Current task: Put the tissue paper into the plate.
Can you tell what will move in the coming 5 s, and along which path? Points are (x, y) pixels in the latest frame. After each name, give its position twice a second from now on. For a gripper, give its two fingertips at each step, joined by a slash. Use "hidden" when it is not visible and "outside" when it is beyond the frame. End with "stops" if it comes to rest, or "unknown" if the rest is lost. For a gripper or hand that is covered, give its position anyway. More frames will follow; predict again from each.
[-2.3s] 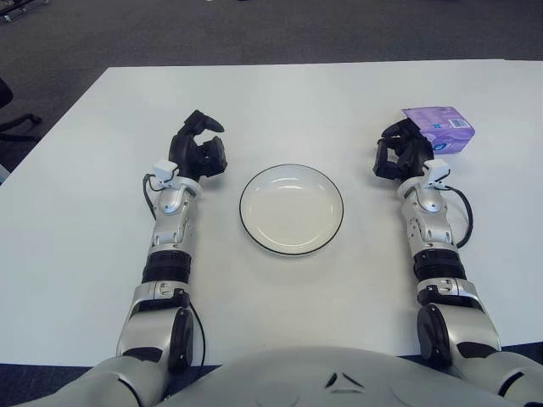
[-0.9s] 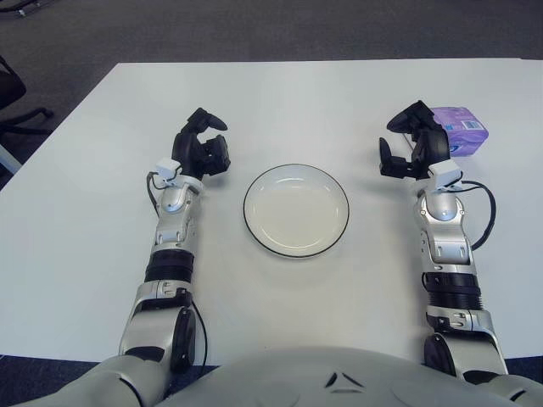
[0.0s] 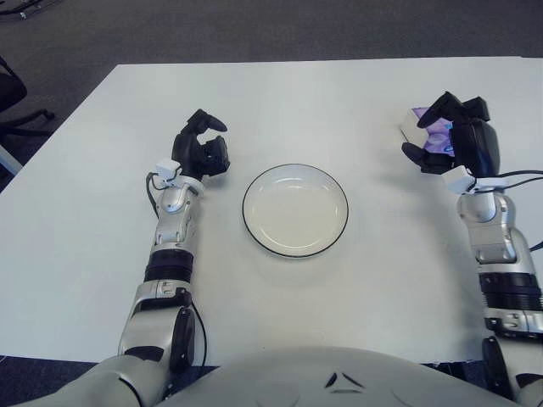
right gripper: (402, 145)/(417, 126) (431, 139)/(448, 112) (448, 139)/(458, 95) (448, 148)/(454, 90) (451, 155)/(454, 96) (445, 161)/(448, 104) (440, 159)/(441, 100) (437, 155)/(437, 96) (433, 148)/(432, 90) (426, 144)/(421, 88) (418, 150)/(412, 97)

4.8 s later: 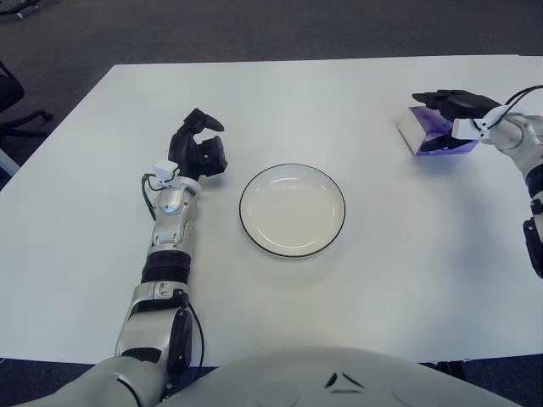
purple tissue pack: (442, 131) (442, 130) (441, 130) (444, 131) (449, 131) (448, 130) (442, 130) (398, 103) (361, 101) (326, 104) (311, 131)
right gripper: (420, 149)/(412, 95) (416, 150)/(411, 99) (412, 151)/(410, 103) (414, 151)/(414, 106) (421, 152)/(420, 111) (422, 153)/(419, 113) (417, 153)/(413, 113) (378, 135)/(372, 89) (349, 137)/(337, 86) (324, 152)/(304, 97) (320, 177)/(290, 128)

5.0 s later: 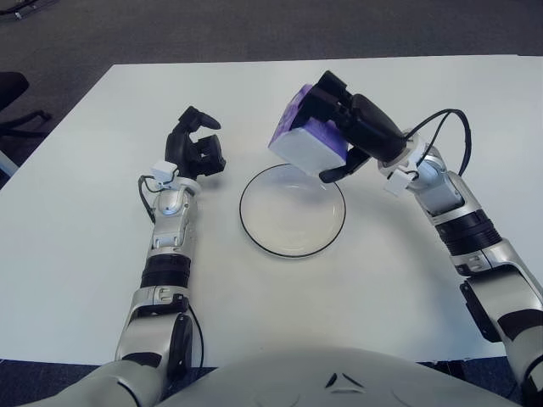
purple tissue pack: (311, 131) (304, 161) (300, 171) (296, 182) (288, 197) (284, 205) stops
right gripper: (320, 177)/(290, 128) (321, 201)/(279, 160) (319, 210)/(271, 166) (317, 219)/(264, 172) (315, 223)/(253, 162) (315, 220)/(249, 145) (321, 209)/(256, 129) (332, 194)/(277, 112) (344, 179)/(305, 94) (354, 168)/(336, 83) (360, 164)/(353, 95)

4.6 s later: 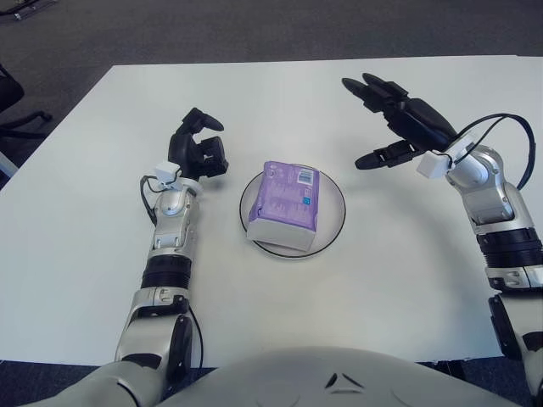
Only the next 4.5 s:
right gripper: (356, 165)/(342, 81) (362, 164)/(355, 98) (368, 162)/(369, 116) (373, 158)/(380, 132) (378, 149)/(382, 137) (379, 147)/(381, 142) (378, 149)/(378, 145) (379, 150)/(377, 145) stops

